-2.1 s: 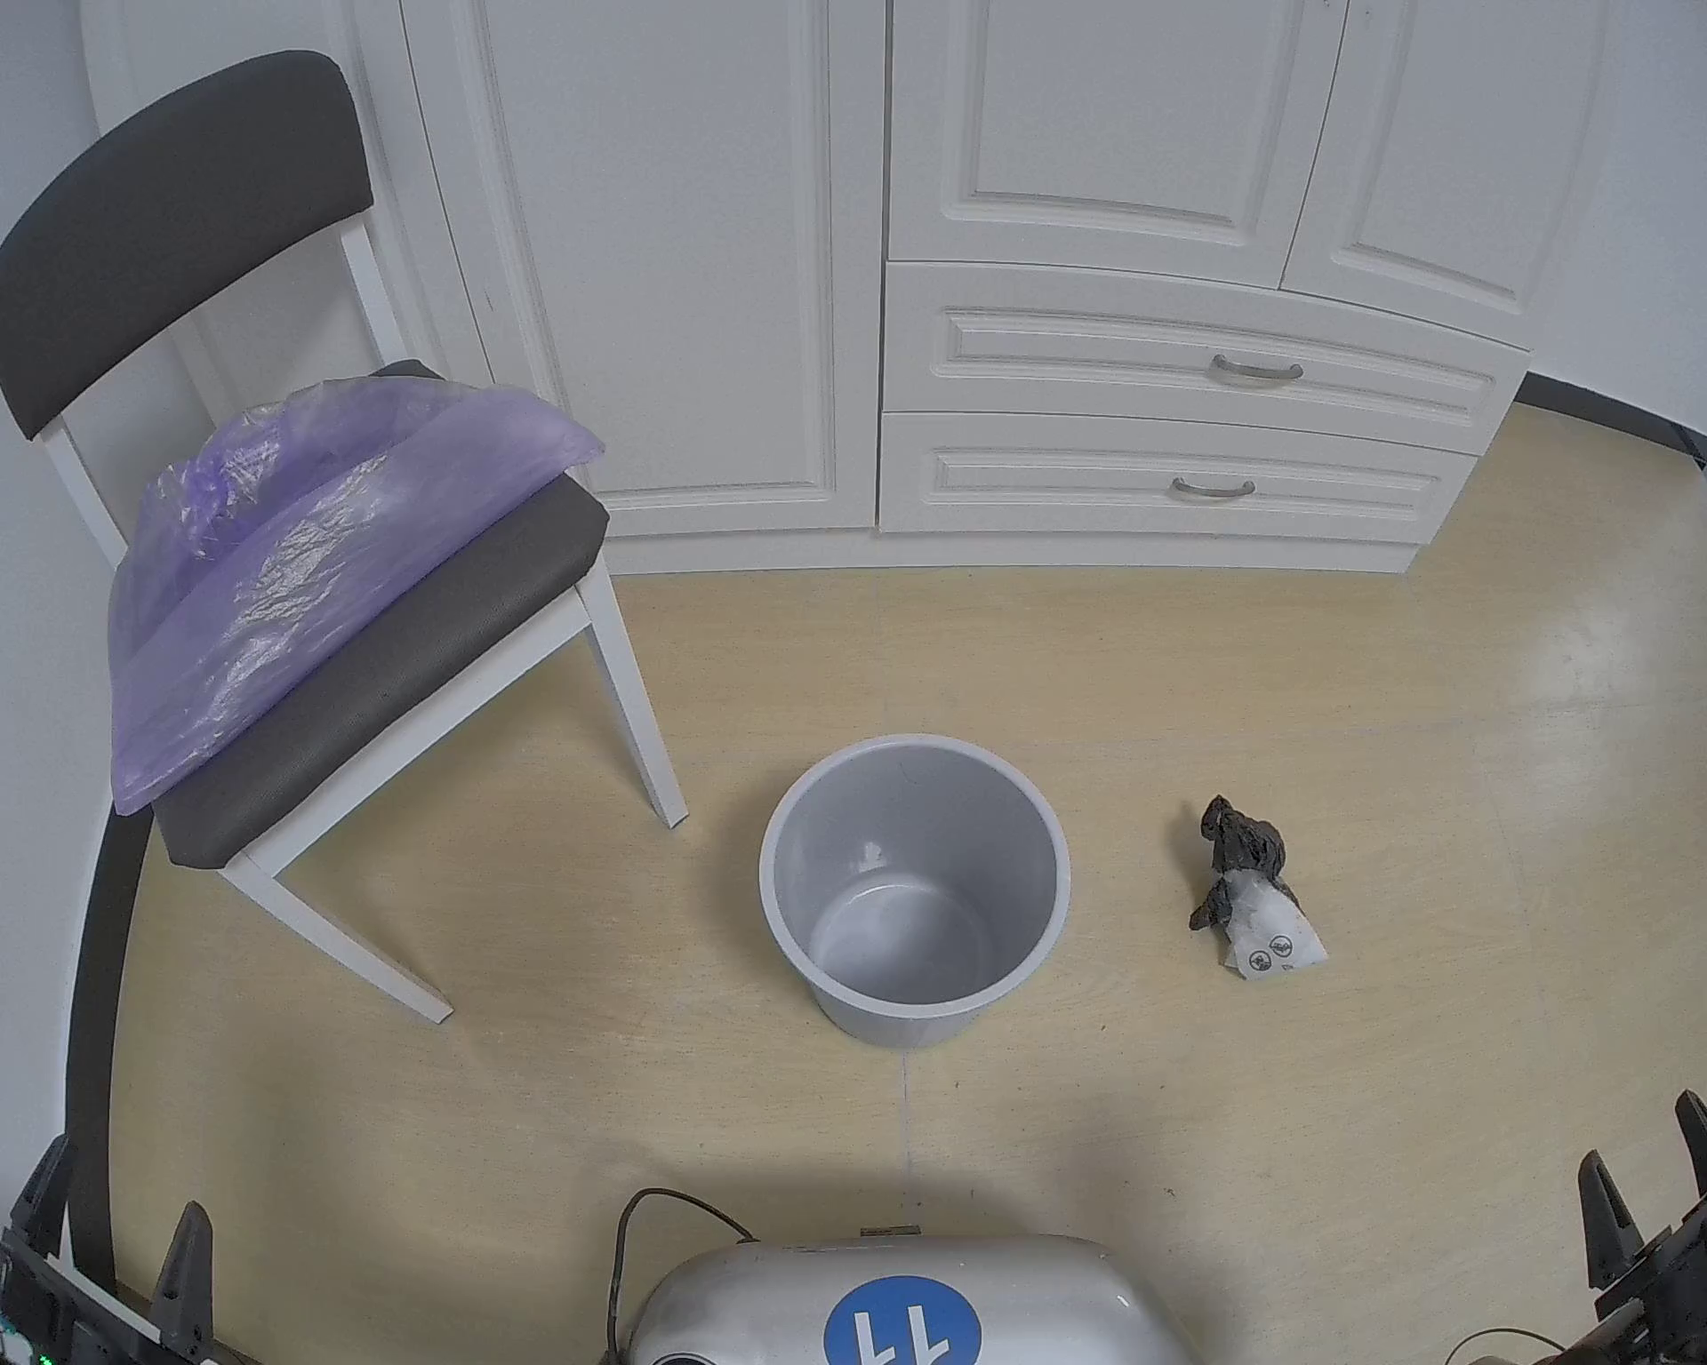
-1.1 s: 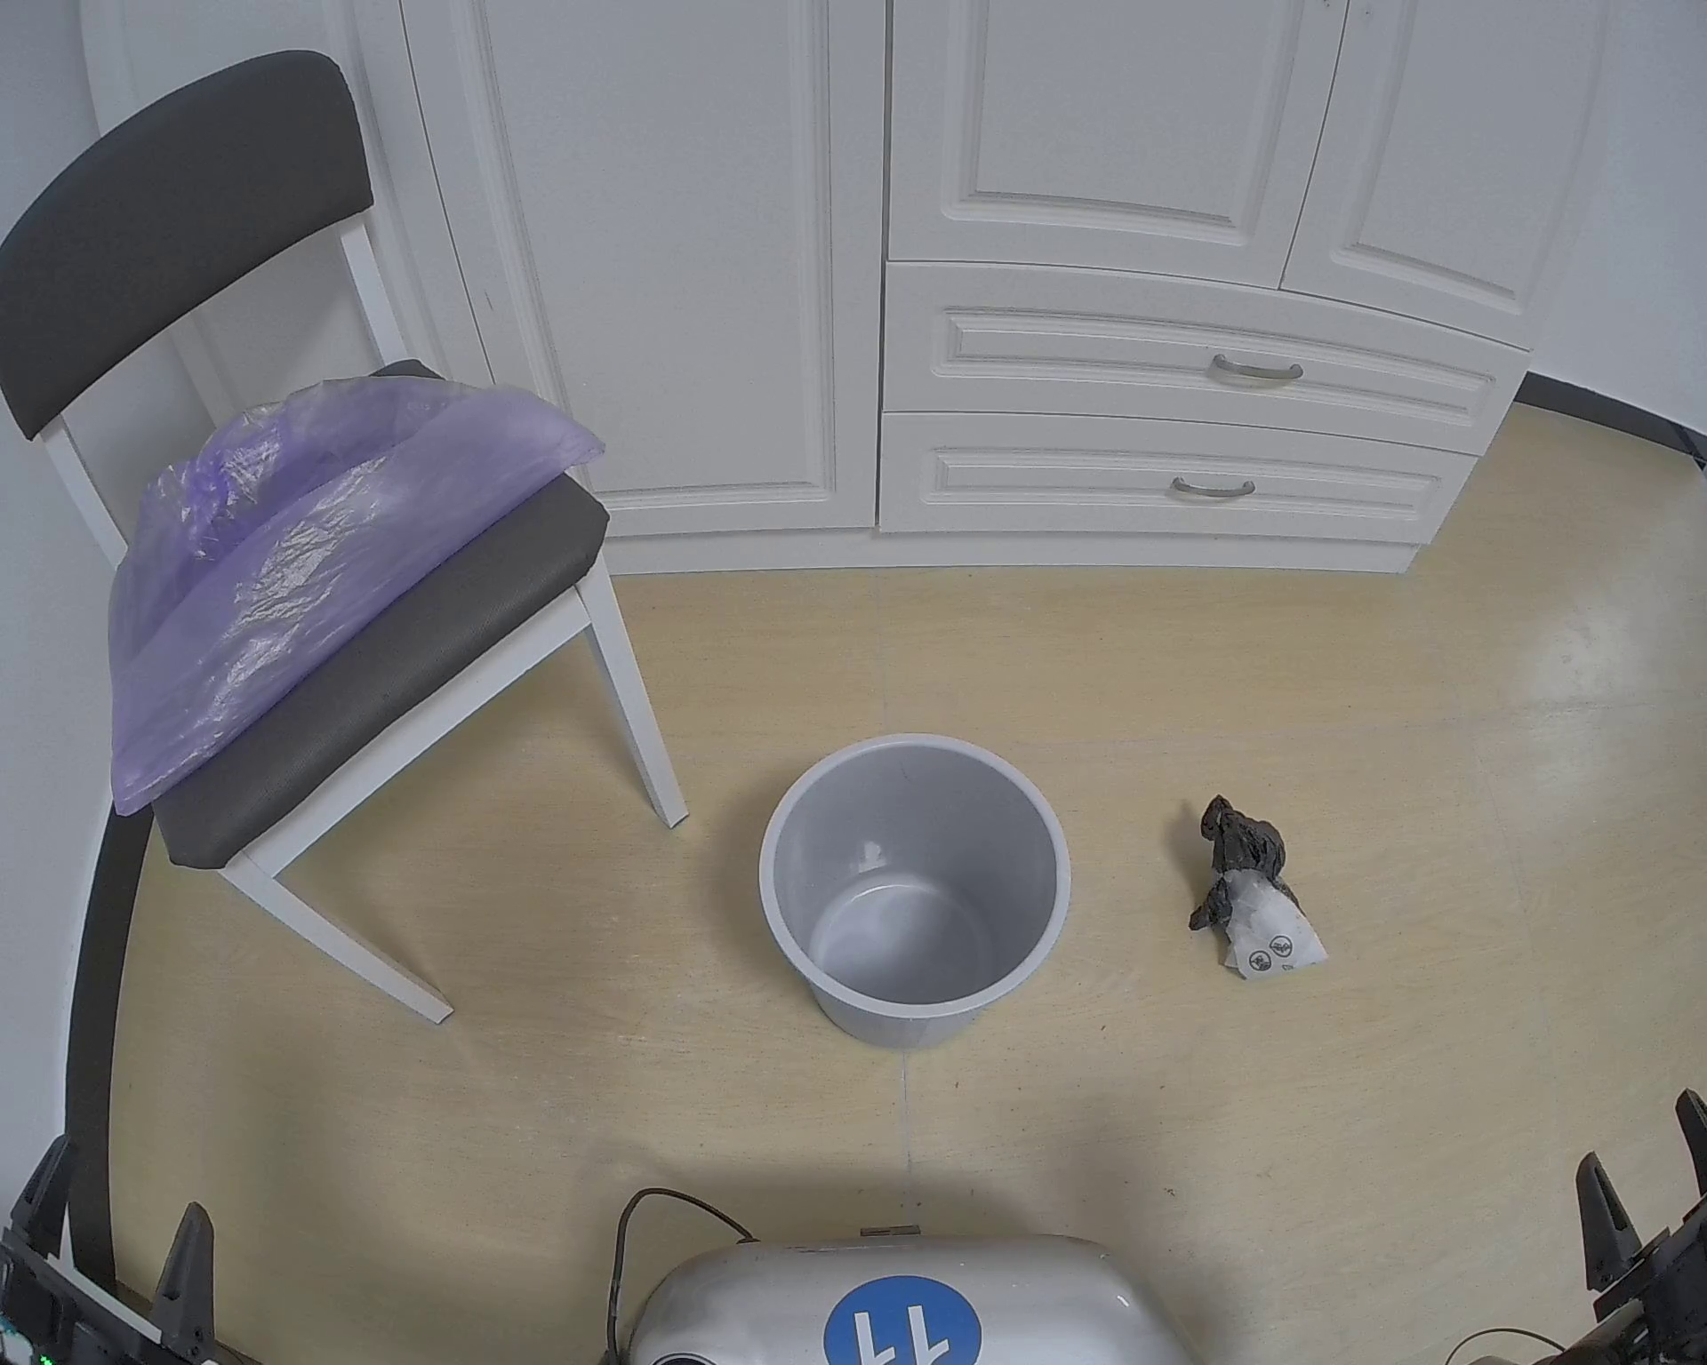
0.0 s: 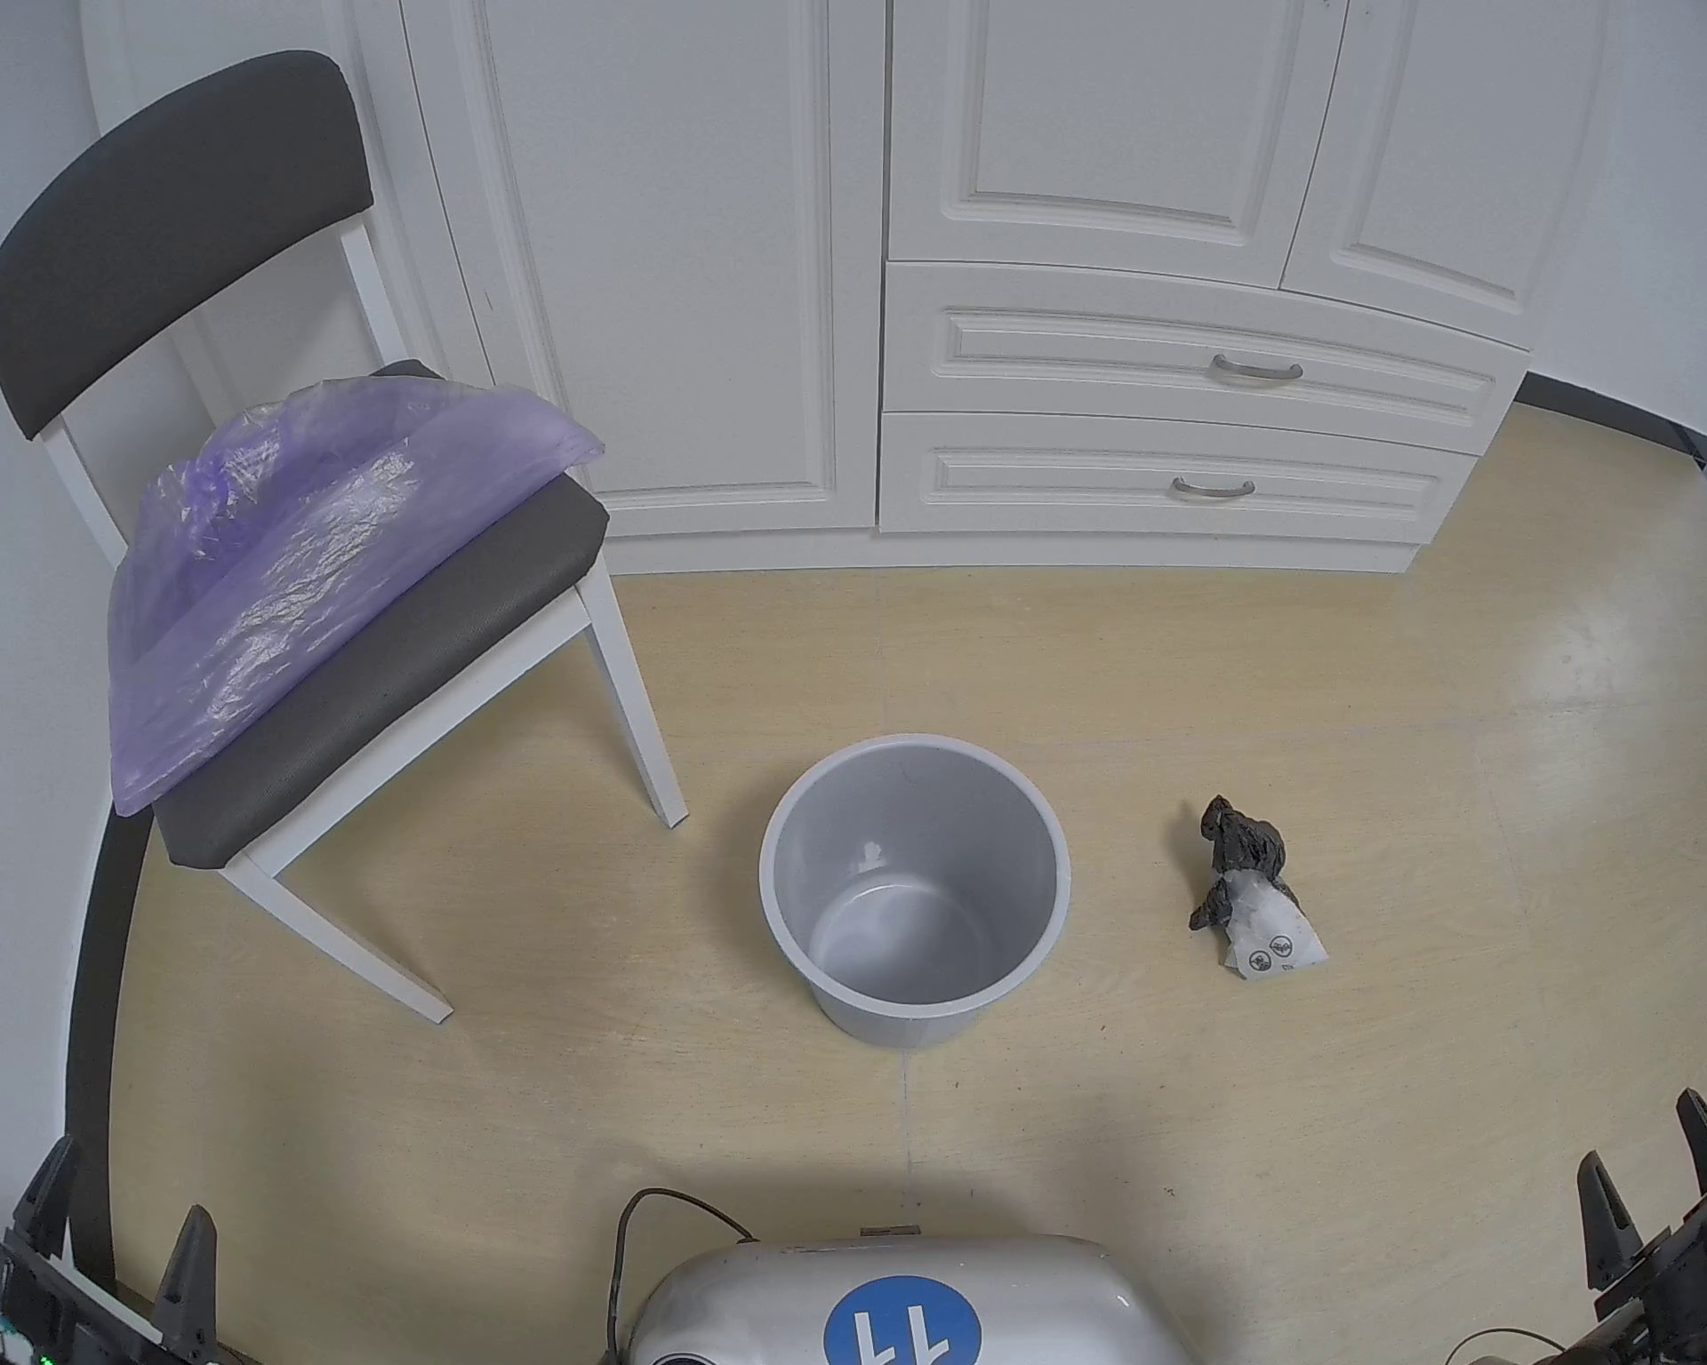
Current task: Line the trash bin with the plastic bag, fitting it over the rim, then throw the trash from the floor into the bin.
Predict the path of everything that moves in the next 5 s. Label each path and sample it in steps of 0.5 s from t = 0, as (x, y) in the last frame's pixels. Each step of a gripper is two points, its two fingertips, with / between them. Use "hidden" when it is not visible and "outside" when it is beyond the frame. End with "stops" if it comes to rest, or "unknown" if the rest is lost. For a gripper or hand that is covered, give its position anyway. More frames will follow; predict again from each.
robot's left gripper: (81, 1148)/(205, 1216) (77, 1149)/(198, 1209) (78, 1149)/(198, 1209) (76, 1147)/(202, 1213) (48, 1125)/(156, 1176) outside/(9, 1029) outside/(67, 888) outside/(117, 792) (21, 788)/(146, 811) (16, 692)/(143, 731) (34, 771)/(153, 827)
robot's right gripper: (1590, 1159)/(1682, 1100) (1589, 1161)/(1681, 1102) (1590, 1160)/(1681, 1102) (1585, 1165)/(1682, 1099) (1634, 1123)/outside outside (1705, 743)/outside (1606, 658)/(1683, 640) (1539, 536)/(1617, 604) (1482, 581)/(1567, 640) (1470, 611)/(1559, 657)

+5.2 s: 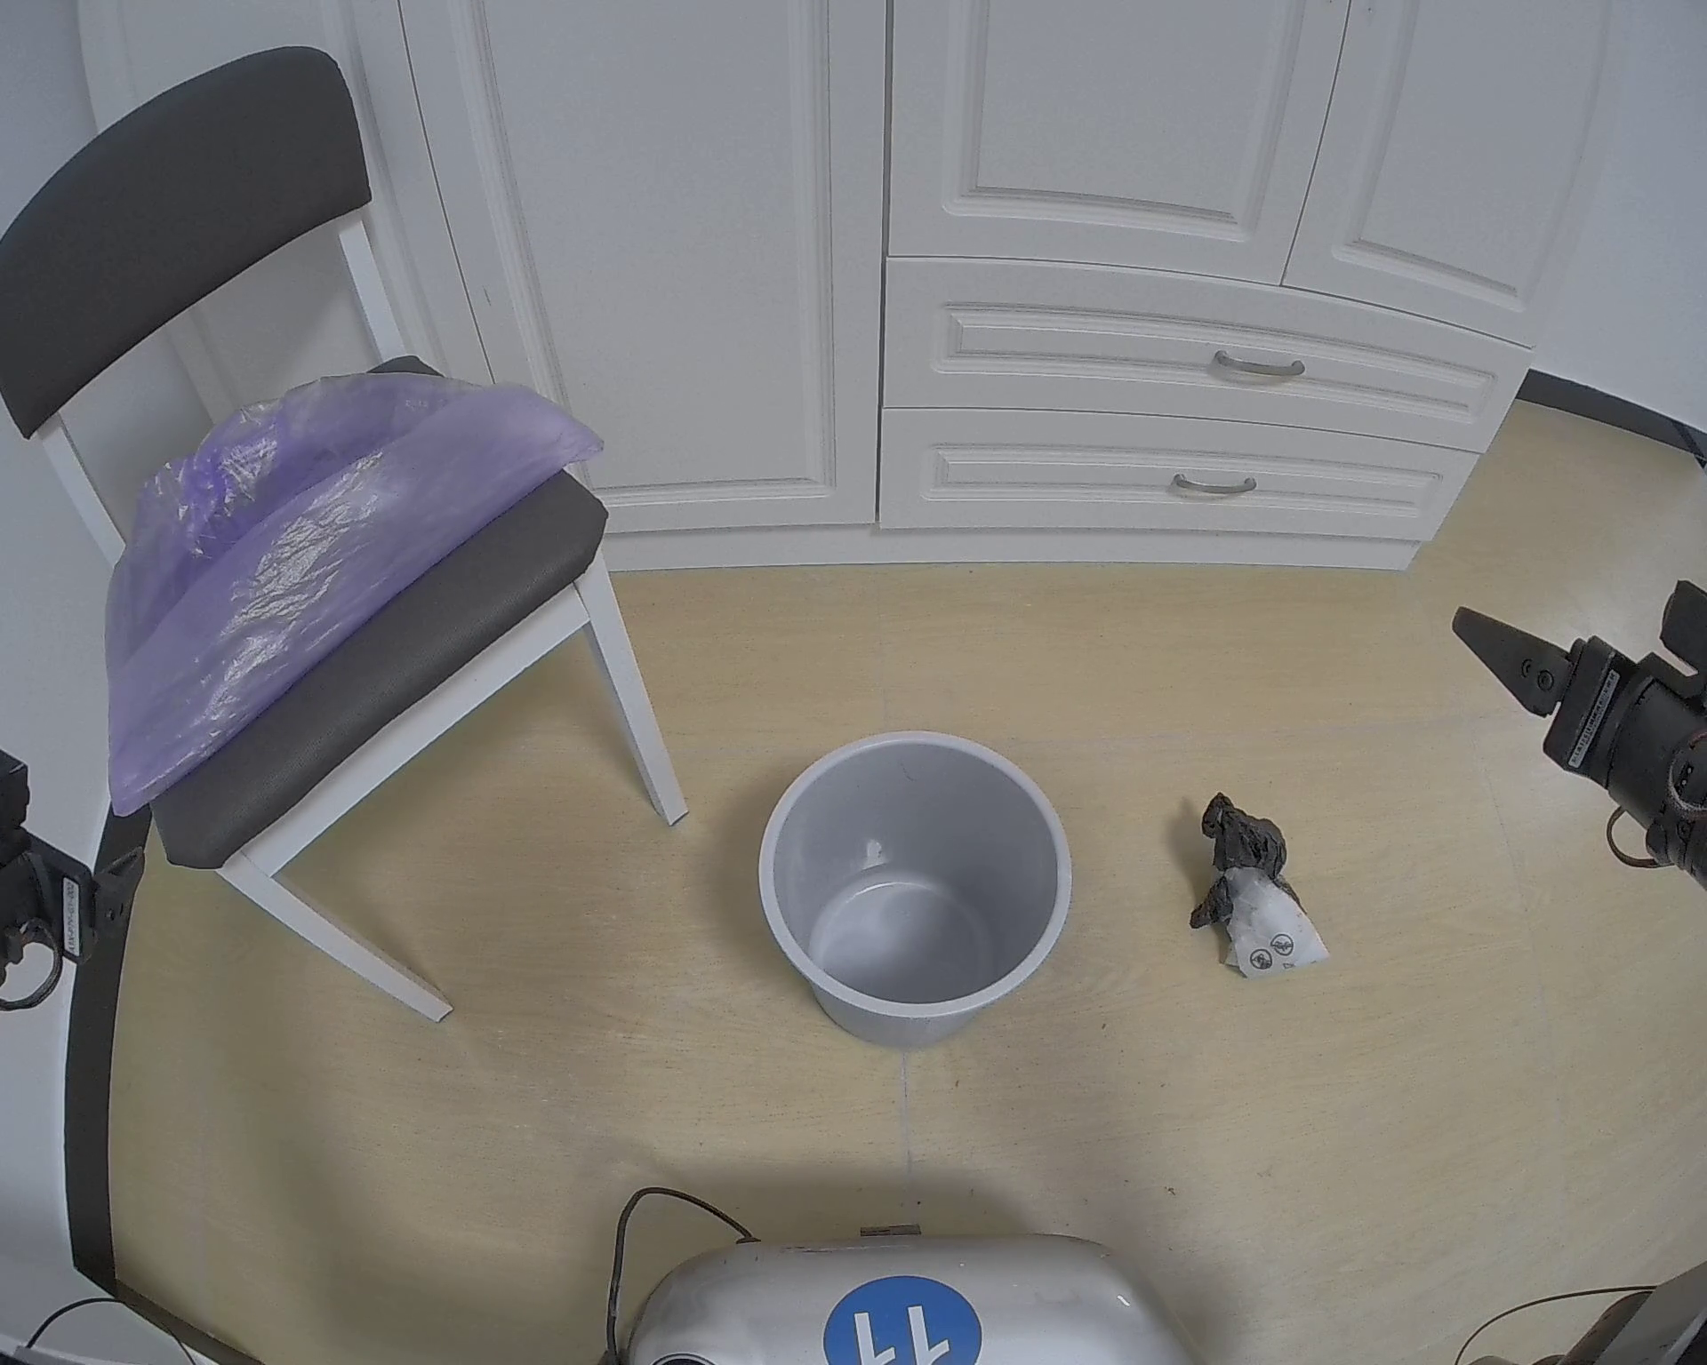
purple plastic bag: (309, 544) (308, 542) (307, 539) (309, 535) (313, 528) (315, 527) (313, 531) (333, 532) (368, 529) (425, 534) (515, 551)
robot's left gripper: (28, 804)/(137, 862) (43, 835)/(133, 883) (80, 775)/(170, 790) (110, 720)/(198, 701) (100, 681)/(192, 656) (79, 673)/(181, 663) (131, 660)/(137, 659) (178, 677)/(184, 677) (212, 622)/(220, 623) (435, 517)/(445, 518) (471, 475)/(483, 476)
robot's right gripper: (1462, 620)/(1553, 664) (1440, 640)/(1534, 680) (1429, 648)/(1526, 686) (1443, 622)/(1537, 664) (1459, 601)/(1550, 647) (1470, 591)/(1559, 638) (1467, 593)/(1557, 640) (1444, 620)/(1540, 655) (1452, 612)/(1551, 644) (1472, 604)/(1572, 626) (1486, 618)/(1585, 631)

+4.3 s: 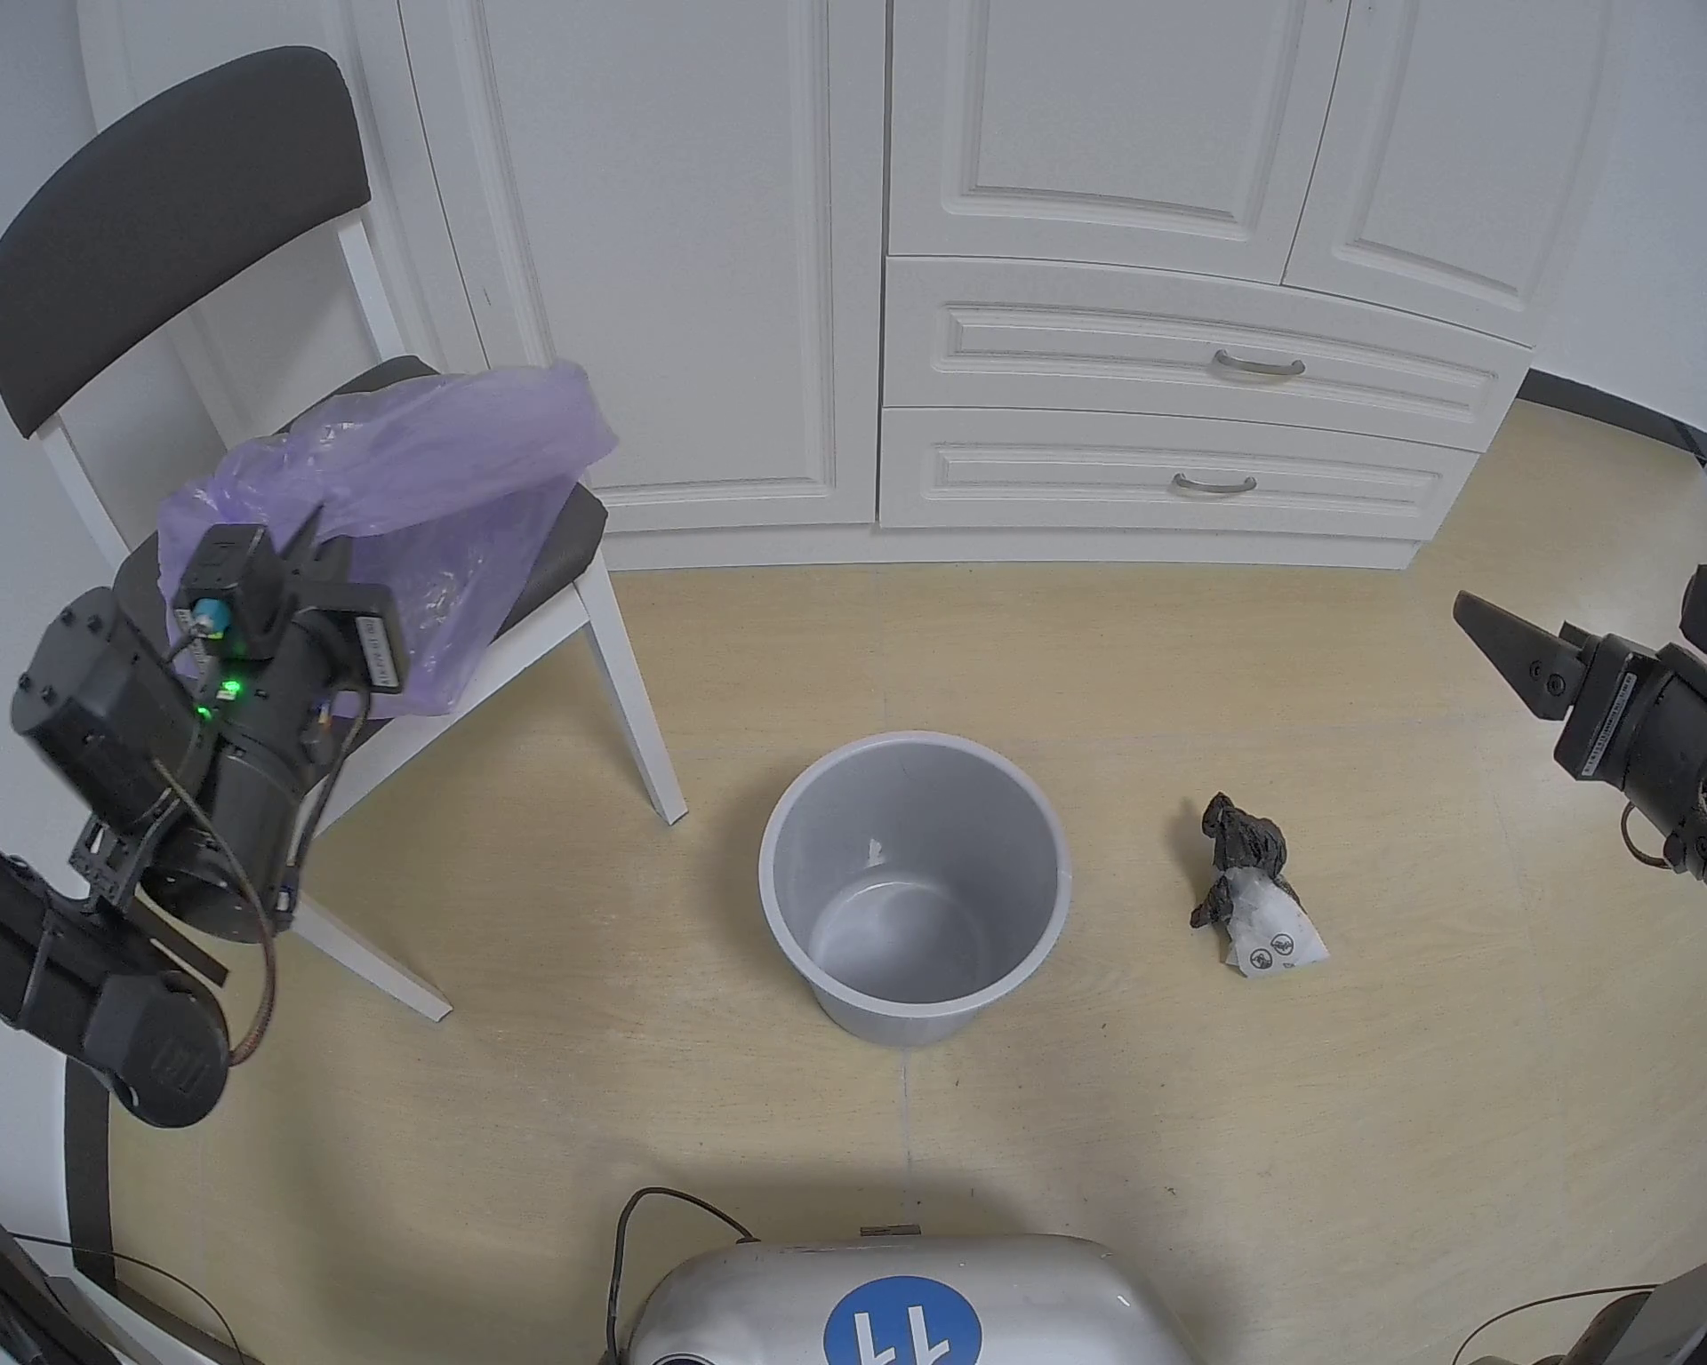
purple plastic bag: (389, 528) (479, 544) (568, 560) (648, 586) (713, 667) (837, 771) (934, 835) (934, 843) (922, 839) (890, 795) (846, 734)
robot's left gripper: (346, 516)/(355, 516) (461, 510)/(472, 511) (493, 459)/(505, 460) (557, 480)/(570, 481) (617, 504)/(630, 506) (750, 606)/(764, 609) (845, 608)/(861, 611) (845, 564)/(862, 567) (863, 599)/(878, 603) (761, 489)/(777, 490) (715, 433)/(732, 434)
robot's right gripper: (1464, 604)/(1564, 633) (1486, 606)/(1585, 623) (1479, 643)/(1583, 644) (1386, 660)/(1502, 645) (1260, 736)/(1400, 698) (1218, 793)/(1365, 742) (1217, 812)/(1364, 757) (1246, 799)/(1390, 741) (1273, 801)/(1414, 735) (1270, 835)/(1410, 762) (1267, 842)/(1407, 768)

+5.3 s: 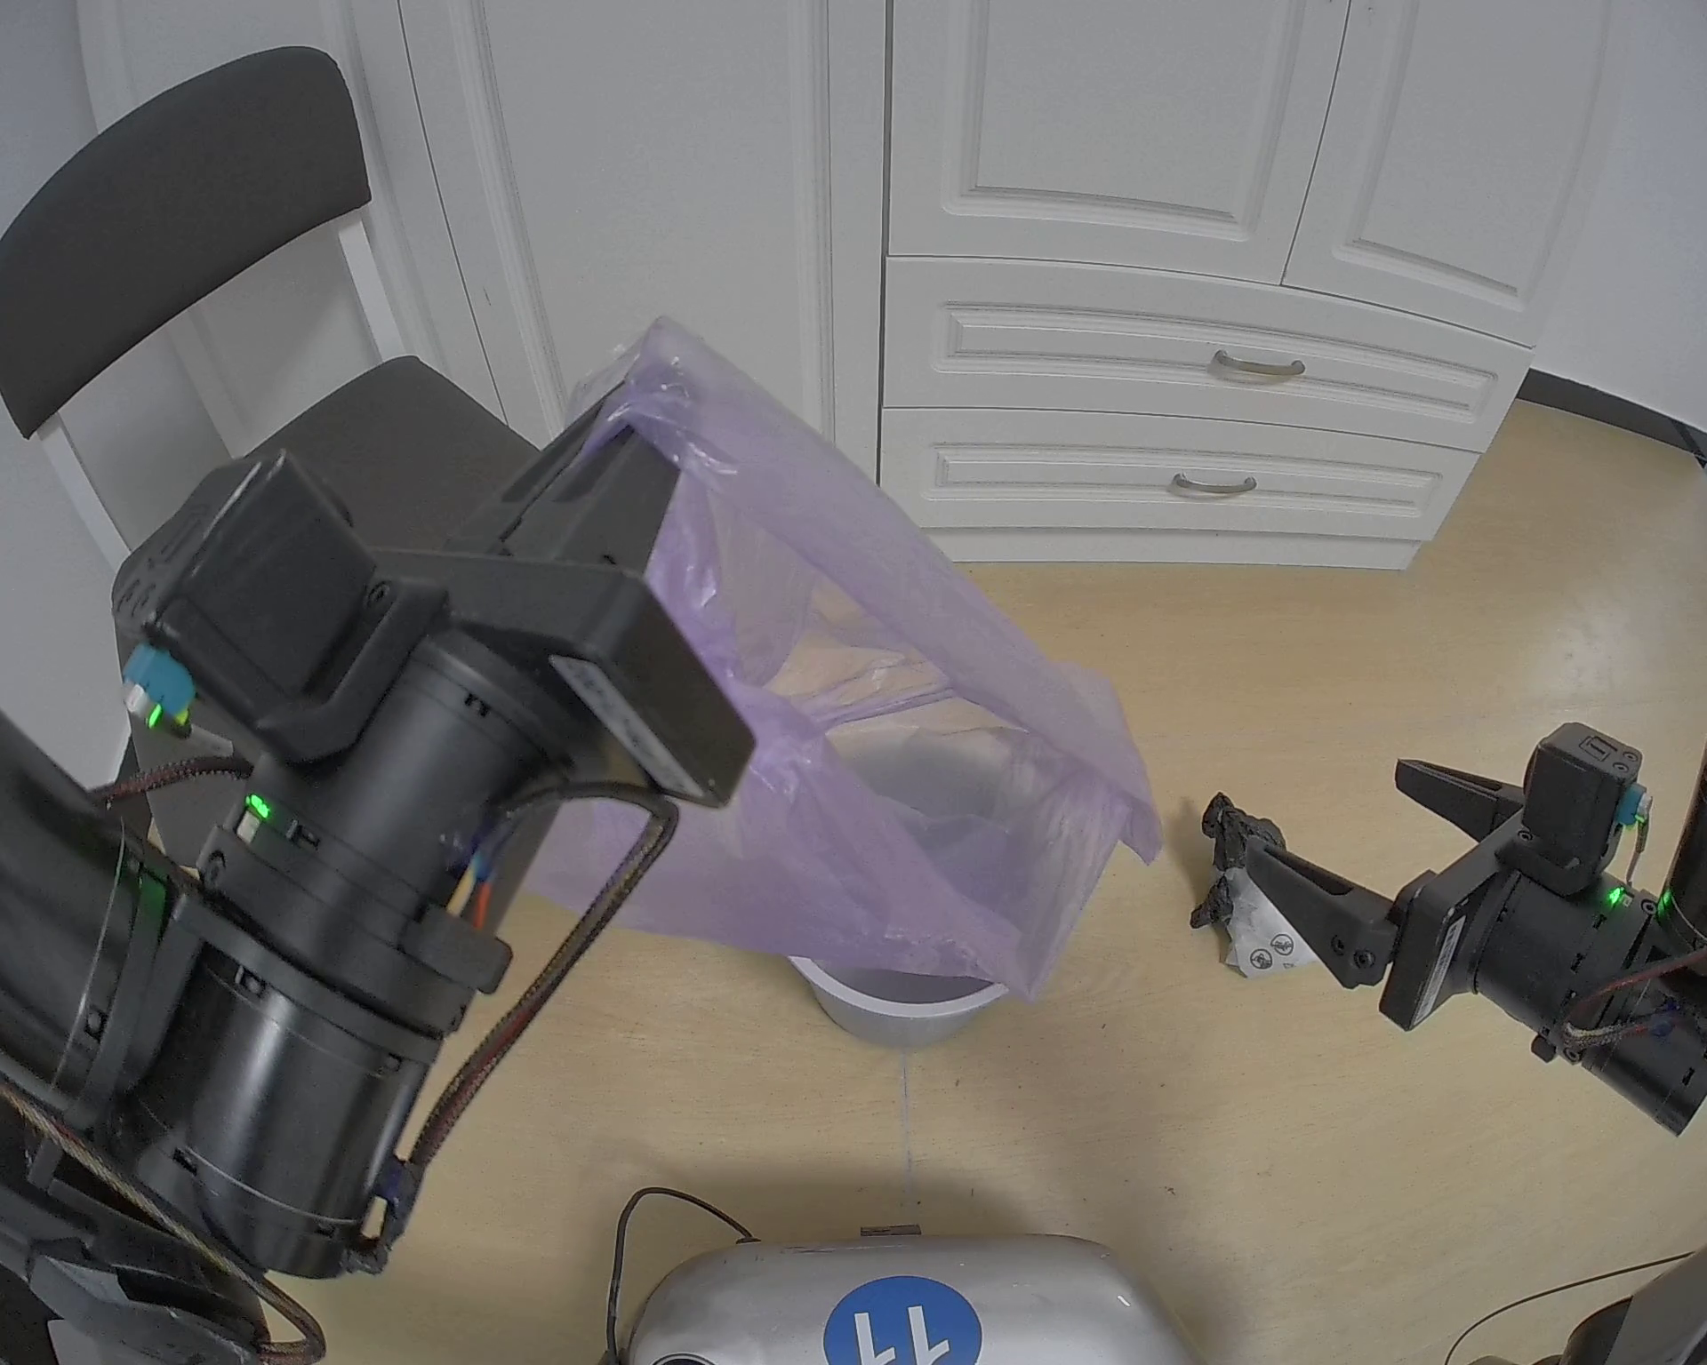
purple plastic bag: (811, 714) (807, 727) (803, 739) (800, 738) (800, 715) (800, 693) (795, 688) (768, 704) (805, 721) (841, 738) (934, 741)
robot's left gripper: (674, 399)/(690, 398) (647, 367)/(664, 365) (675, 381)/(691, 380) (682, 386)/(699, 385) (655, 357)/(671, 355) (644, 345)/(661, 342) (671, 341)/(688, 339) (643, 311)/(660, 308) (662, 322)/(680, 319) (677, 397)/(693, 396) (712, 454)/(728, 454)
robot's right gripper: (1258, 848)/(1400, 774) (1209, 906)/(1352, 822) (1083, 900)/(1227, 862) (1097, 836)/(1230, 836) (1117, 1002)/(1237, 957) (1146, 850)/(1261, 856) (1088, 794)/(1187, 829) (1065, 855)/(1169, 880) (1090, 825)/(1095, 826) (1117, 836)/(1122, 837) (1192, 815)/(1198, 816)

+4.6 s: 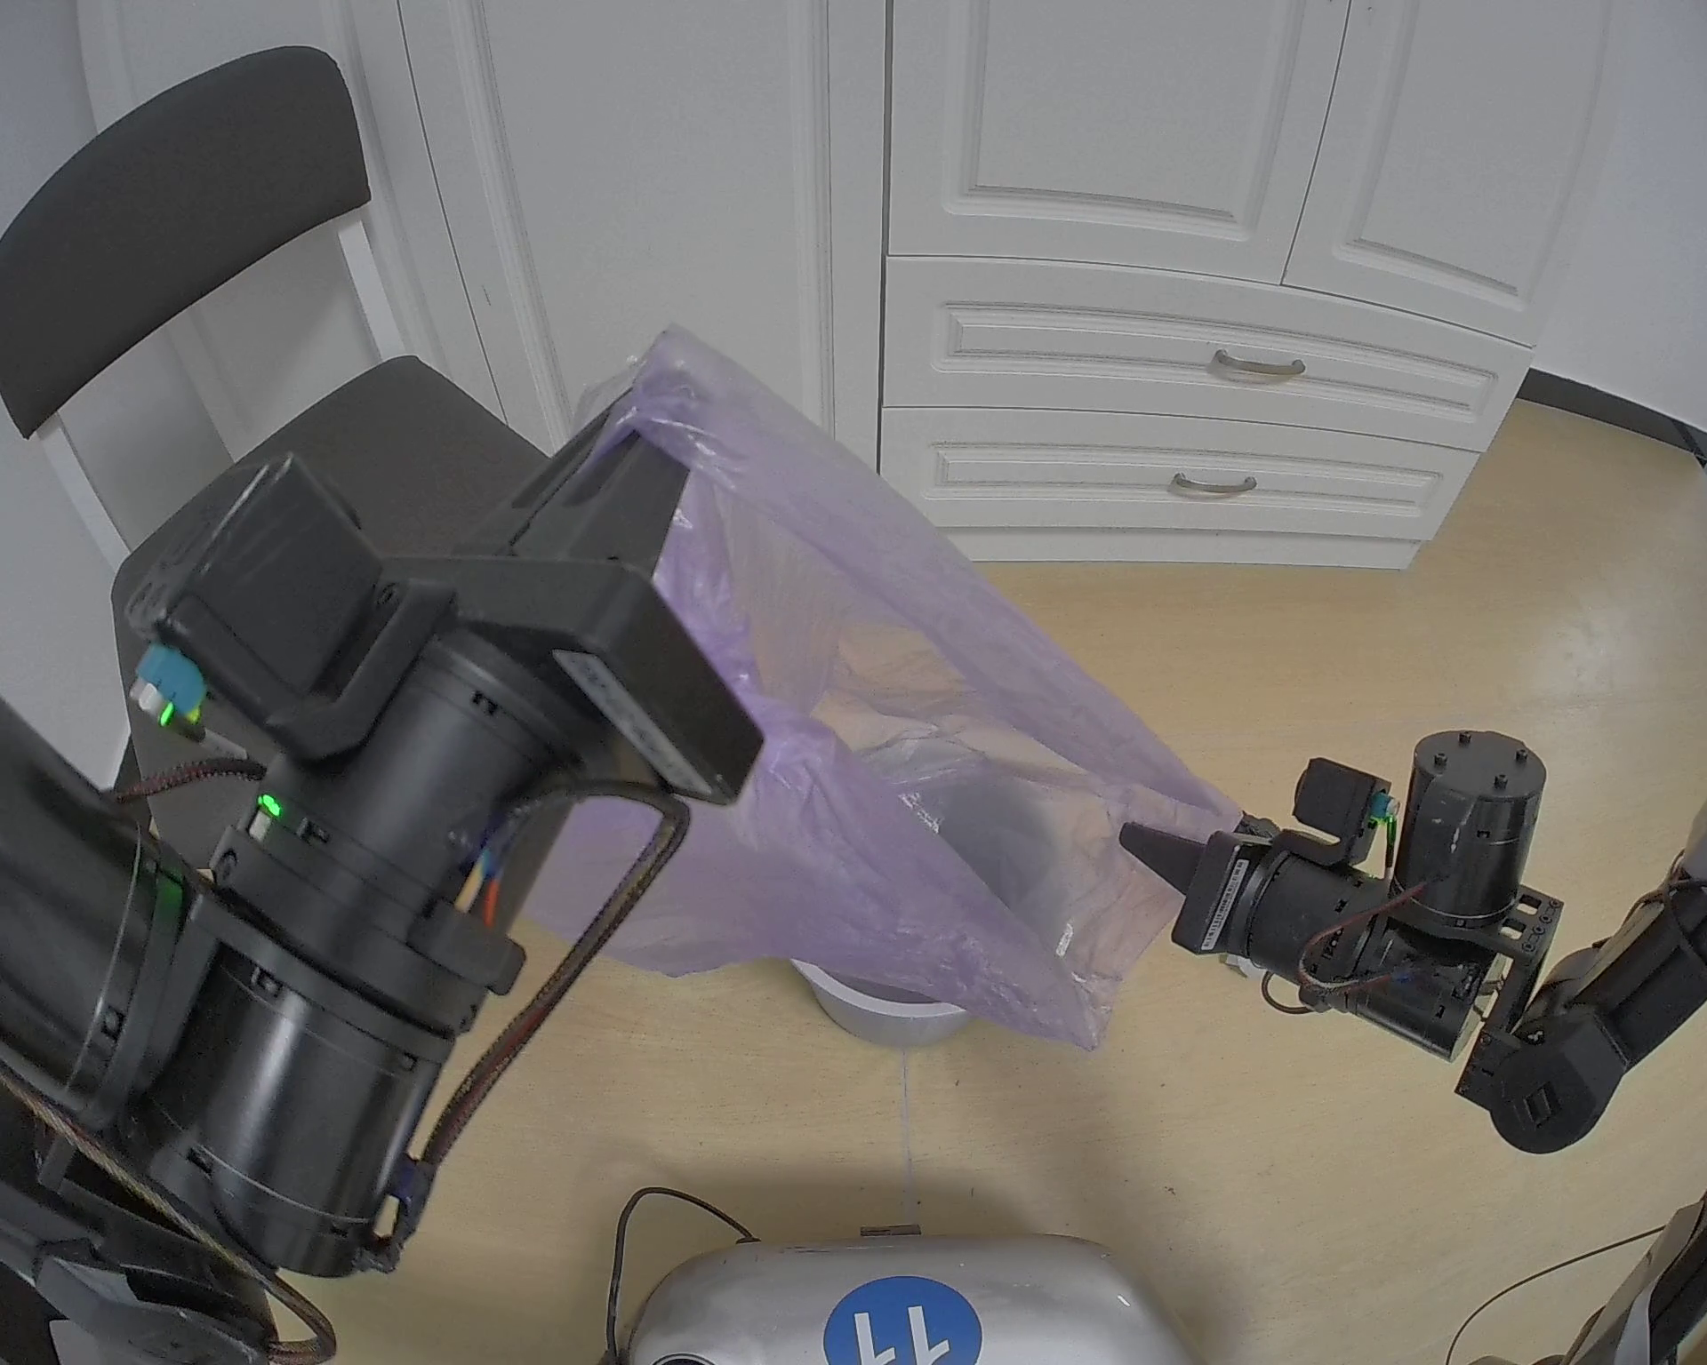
purple plastic bag: (848, 741) (955, 741) (1062, 741) (1109, 752) (1066, 778) (1036, 806) (1027, 834) (1033, 839) (1039, 843) (1046, 848) (980, 879)
robot's left gripper: (683, 409)/(699, 407) (723, 470)/(740, 470) (838, 594)/(853, 596) (810, 633)/(822, 634) (749, 608)/(759, 608) (676, 638)/(685, 638) (670, 647)/(678, 648) (663, 638)/(669, 639) (720, 678)/(727, 678) (853, 682)/(862, 684) (889, 713)/(897, 714)
robot's right gripper: (1128, 836)/(1133, 837) (1216, 782)/(1222, 784) (1357, 672)/(1362, 674) (1415, 717)/(1422, 716) (1404, 719)/(1411, 718) (1379, 812)/(1385, 810) (1385, 836)/(1390, 832) (1373, 809)/(1378, 805) (1327, 805)/(1332, 802) (1204, 753)/(1211, 751) (1044, 863)/(1050, 861)

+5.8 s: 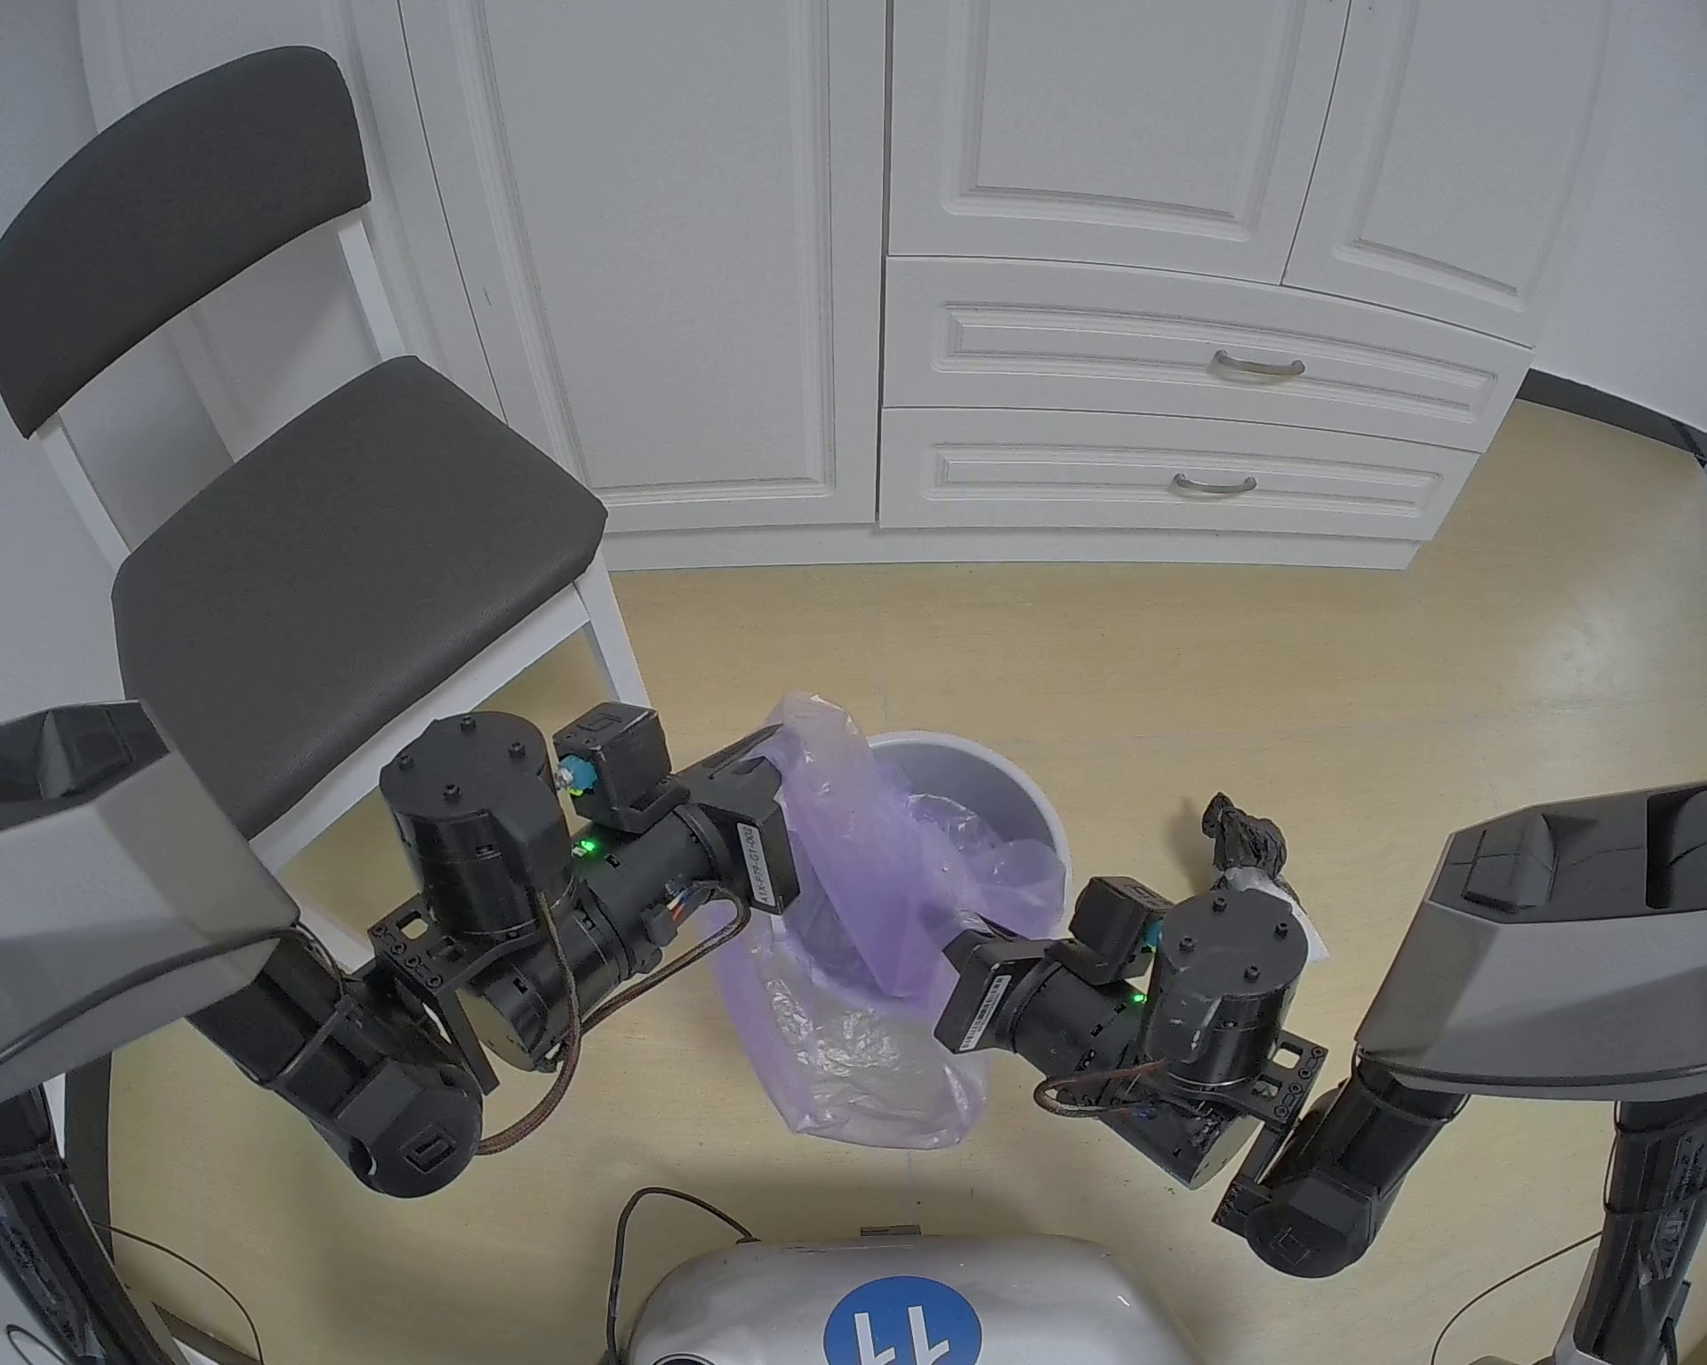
purple plastic bag: (875, 928) (882, 917) (906, 904) (927, 901) (929, 909) (911, 910) (908, 910) (910, 906) (897, 893) (889, 883) (915, 898)
robot's left gripper: (784, 747)/(792, 748) (831, 742)/(839, 744) (896, 755)/(904, 756) (903, 760)/(911, 760) (877, 759)/(885, 759) (826, 751)/(833, 751) (799, 747)/(806, 746) (849, 761)/(855, 761) (743, 700)/(750, 699) (783, 737)/(789, 736) (782, 767)/(788, 766)
robot's right gripper: (928, 910)/(934, 909) (952, 896)/(958, 896) (1020, 827)/(1026, 828) (1063, 790)/(1069, 791) (1063, 788)/(1069, 789) (1040, 789)/(1046, 790) (1025, 799)/(1031, 800) (1077, 789)/(1083, 791) (990, 788)/(996, 790) (1055, 759)/(1060, 762) (1109, 784)/(1114, 785)

